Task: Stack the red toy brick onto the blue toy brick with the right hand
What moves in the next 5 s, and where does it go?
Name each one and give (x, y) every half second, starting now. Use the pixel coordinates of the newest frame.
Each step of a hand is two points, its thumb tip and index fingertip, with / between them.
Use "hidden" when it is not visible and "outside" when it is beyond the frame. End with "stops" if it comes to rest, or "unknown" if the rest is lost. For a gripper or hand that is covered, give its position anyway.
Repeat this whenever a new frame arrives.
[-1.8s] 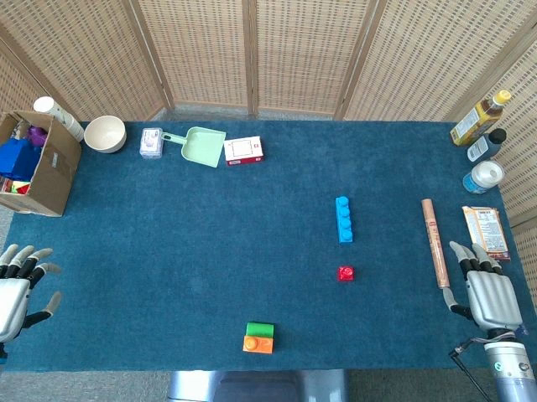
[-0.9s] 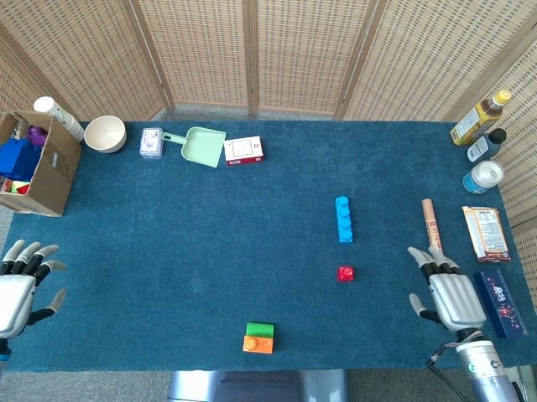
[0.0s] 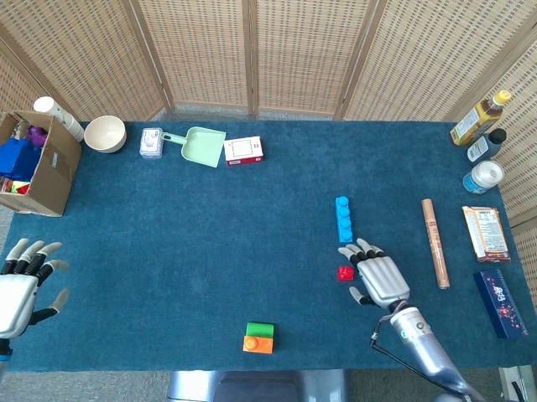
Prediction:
right robot hand: (351, 288)/(339, 250) (341, 289)/(330, 258) (343, 290)/(332, 261) (343, 287)/(334, 264) (343, 285)/(335, 266) (341, 282)/(335, 267) (342, 281)/(337, 269) (344, 280)/(339, 267) (348, 279)/(343, 264) (351, 279)/(347, 263) (355, 276)/(350, 261)

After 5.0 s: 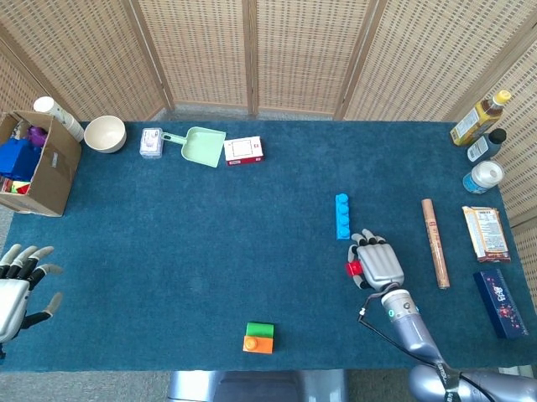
small red toy brick: (354, 268) (352, 255) (340, 246) (339, 236) (341, 232) (344, 231) (347, 230) (350, 230) (350, 229) stops
right robot hand: (355, 276)/(350, 261) (352, 264)/(348, 248) (339, 253)/(336, 238) (338, 244)/(336, 229) (340, 240)/(339, 225) (342, 239)/(341, 223) (345, 239)/(344, 223) (348, 238)/(348, 223) (348, 237)/(348, 221) (348, 235)/(349, 212) (348, 234)/(345, 203)

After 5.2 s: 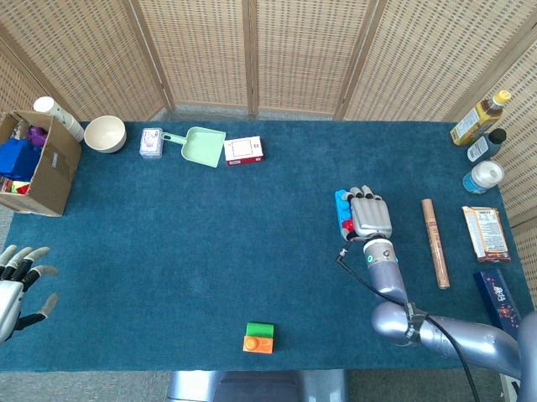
right robot hand: (348, 234)/(342, 199) (312, 234)/(321, 195) (303, 230)/(318, 193) (300, 224)/(317, 188) (298, 224)/(315, 188) (296, 222)/(315, 188) (295, 221)/(314, 188) (297, 219)/(316, 185) (299, 219)/(318, 186) (298, 217)/(317, 183) (318, 203)/(341, 162)

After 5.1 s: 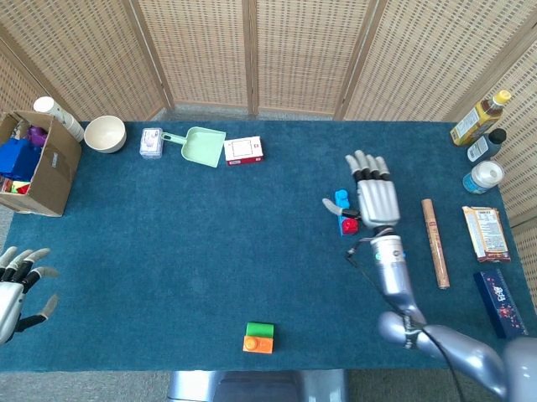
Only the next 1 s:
left robot hand: (55, 296)/(58, 274) (61, 297)/(63, 273) (65, 302)/(66, 277)
right robot hand: (323, 200)/(347, 157) (395, 228)/(415, 187) (438, 265)/(456, 232)

